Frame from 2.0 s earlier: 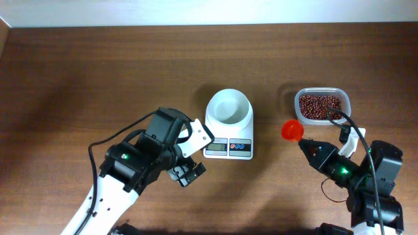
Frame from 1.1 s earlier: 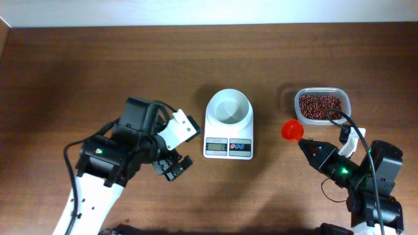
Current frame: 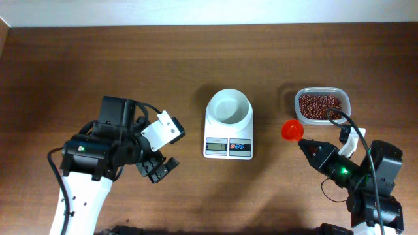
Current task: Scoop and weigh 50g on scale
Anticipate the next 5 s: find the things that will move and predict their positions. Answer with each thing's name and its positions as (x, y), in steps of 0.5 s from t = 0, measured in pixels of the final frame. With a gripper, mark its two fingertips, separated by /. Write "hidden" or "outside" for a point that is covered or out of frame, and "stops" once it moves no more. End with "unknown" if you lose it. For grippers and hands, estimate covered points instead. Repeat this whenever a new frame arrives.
red scoop: (294, 131) (294, 131) (294, 131) (294, 131) (294, 131) (302, 125) (325, 111) (341, 105) hidden hidden (330, 110)
robot's right gripper: (302, 142)/(302, 142) (302, 142)/(302, 142) (302, 142)/(302, 142) (302, 142)/(302, 142) (302, 142)/(302, 142) (305, 140)/(305, 140) (336, 117)/(336, 117) (343, 111)/(343, 111) (331, 112)/(332, 112) (324, 112)/(325, 112) (331, 113)/(331, 113)

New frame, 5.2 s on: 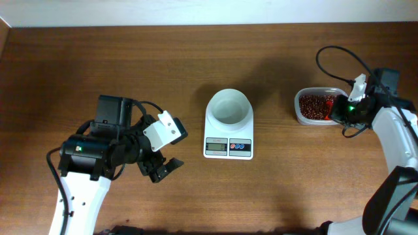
red scoop: (330, 110) (335, 110) (337, 109) (334, 106) (332, 100) (309, 93) (263, 97) (234, 98) (231, 98) (233, 97) (235, 100)
robot's right gripper: (333, 113)/(333, 113) (340, 112)/(340, 112) (344, 111)/(344, 111) (340, 108)/(340, 108) (343, 104)/(343, 104) (319, 98)/(320, 98) (268, 97)/(268, 97) (242, 101)/(242, 101) (240, 102)/(240, 102) (243, 102)/(243, 102) (241, 107)/(241, 107)

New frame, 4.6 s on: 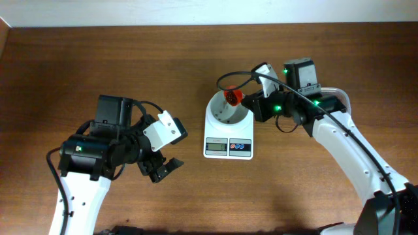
red scoop: (234, 97) (235, 101) (235, 101) (236, 102) (237, 102) (239, 98) (238, 97) (264, 90) hidden hidden hidden
robot's right gripper: (244, 102)/(244, 102) (242, 106)/(242, 106) (243, 106)/(243, 106) (242, 109)/(242, 109) (242, 108)/(242, 107) (244, 106)/(245, 105) (243, 106)/(244, 106) (263, 92)/(263, 92) (318, 104)/(318, 104) (323, 115)/(323, 115) (316, 113)/(316, 113)

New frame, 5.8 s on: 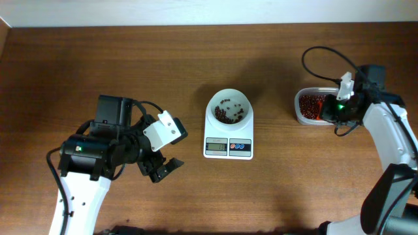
red scoop: (321, 110) (325, 110) (329, 110) (334, 109) (339, 105) (321, 96) (270, 92) (245, 94) (237, 96) (234, 99) (235, 99)
robot's right gripper: (323, 113)/(323, 113) (328, 112)/(328, 112) (331, 110)/(331, 110) (338, 111)/(338, 111) (349, 109)/(349, 109) (336, 100)/(336, 100) (280, 96)/(280, 96) (249, 102)/(249, 102) (246, 101)/(246, 101) (241, 104)/(241, 104) (243, 104)/(243, 104)

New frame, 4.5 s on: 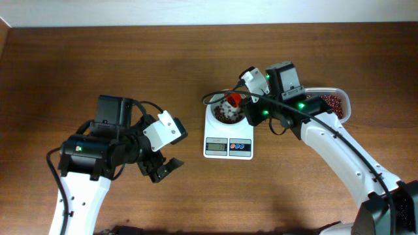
red scoop: (234, 99) (235, 99) (235, 97) (234, 95) (245, 88) (263, 73) hidden hidden hidden hidden (329, 110)
robot's right gripper: (241, 104)/(241, 104) (243, 104)/(243, 104) (242, 104)/(242, 104) (240, 103)/(240, 103) (242, 100)/(242, 99) (310, 95)/(310, 95) (333, 110)/(333, 110) (320, 113)/(321, 113) (315, 113)/(316, 113) (320, 112)/(321, 112) (333, 111)/(333, 111)

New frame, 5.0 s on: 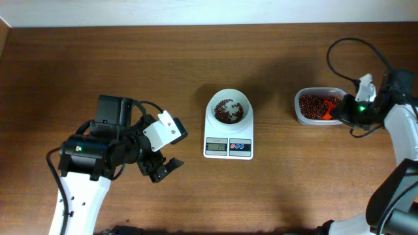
red scoop: (329, 110) (332, 107) (331, 104) (321, 101) (298, 94) (264, 94) (241, 98) (236, 101) (237, 99) (237, 97) (237, 95)
robot's right gripper: (333, 111)/(333, 111) (339, 110)/(339, 110) (341, 107)/(342, 107) (338, 104)/(338, 104) (316, 98)/(316, 98) (275, 99)/(275, 99) (254, 102)/(254, 102) (248, 104)/(248, 104) (248, 103)/(248, 103) (246, 104)/(246, 104) (249, 100)/(249, 100)

